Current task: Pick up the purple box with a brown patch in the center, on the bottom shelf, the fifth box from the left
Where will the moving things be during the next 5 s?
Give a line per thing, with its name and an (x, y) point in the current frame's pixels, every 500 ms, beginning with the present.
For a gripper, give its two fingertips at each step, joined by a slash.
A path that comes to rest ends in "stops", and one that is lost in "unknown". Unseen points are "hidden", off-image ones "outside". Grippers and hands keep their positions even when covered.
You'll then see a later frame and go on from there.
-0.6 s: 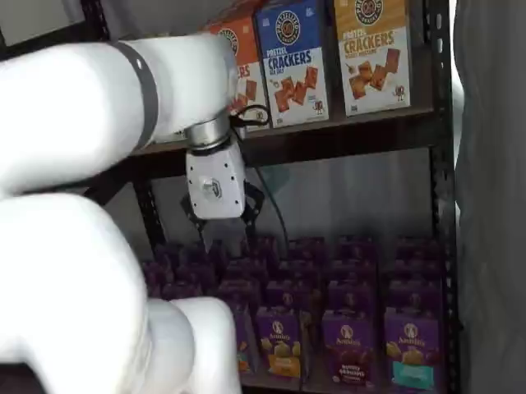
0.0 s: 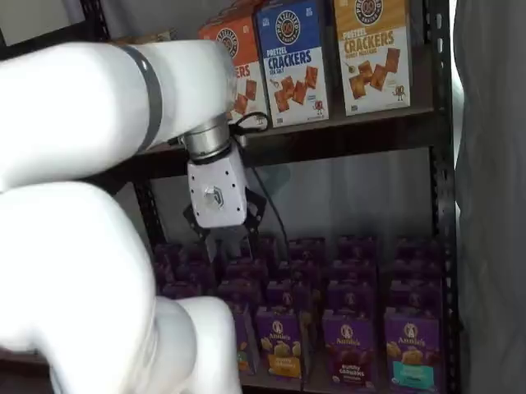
gripper: (214, 254)/(254, 250) (224, 274)/(262, 269) (234, 291)/(272, 288) (250, 310)/(287, 308) (260, 314)/(295, 313) (267, 322)/(302, 321) (273, 326)/(307, 325) (283, 323)/(316, 323) (296, 322)/(329, 323) (304, 316)/(336, 317) (312, 315)/(343, 315)

